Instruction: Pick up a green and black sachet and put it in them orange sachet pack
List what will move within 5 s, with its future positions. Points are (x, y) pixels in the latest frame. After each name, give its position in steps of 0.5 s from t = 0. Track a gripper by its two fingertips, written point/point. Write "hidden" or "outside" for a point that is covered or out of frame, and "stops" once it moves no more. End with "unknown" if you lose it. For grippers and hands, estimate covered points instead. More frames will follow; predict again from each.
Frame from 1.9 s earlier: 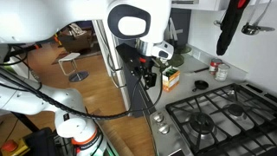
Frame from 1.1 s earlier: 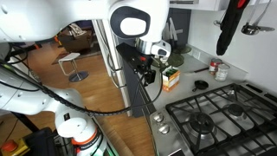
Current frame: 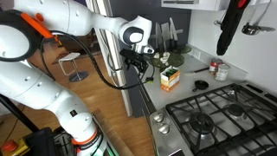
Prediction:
gripper: (139, 77)/(128, 71) (147, 76)/(136, 74) (152, 79)/(142, 78) (153, 80)/(142, 79) (154, 82)/(144, 81) (154, 82)/(146, 81) (152, 81)/(150, 80) (152, 82)/(152, 82) (152, 80)/(152, 80) (150, 80)/(145, 79) (153, 81)/(142, 82)

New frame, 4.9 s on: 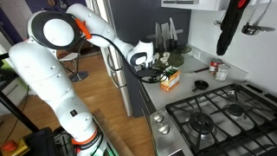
green and black sachet: (153, 80) (153, 80) (153, 80) (153, 80) (154, 80) (154, 80) (152, 78) (153, 76) (153, 74) (155, 70) (159, 69)
gripper: (152, 81)/(142, 82) (154, 81)/(144, 83) (157, 80)/(148, 84) (156, 83)/(151, 85) (153, 83)/(153, 83) (154, 82)/(154, 82) (151, 79)/(151, 79) (150, 76)/(150, 76) (152, 74)/(152, 74) (154, 68)/(154, 68) (159, 66)/(159, 66)

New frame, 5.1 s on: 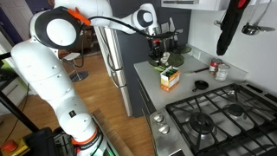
green and black sachet: (160, 68) (163, 69) (165, 70) (165, 72) (166, 73) stops
gripper: (160, 66)/(160, 66) (165, 65)/(164, 65) (165, 65)/(165, 65) (165, 68)/(165, 68) (167, 69)/(167, 69) (167, 70)/(167, 70) (168, 71)/(168, 71) (167, 73)/(167, 73) (168, 72)/(166, 73) (173, 63)/(164, 66) (171, 56)/(158, 61)

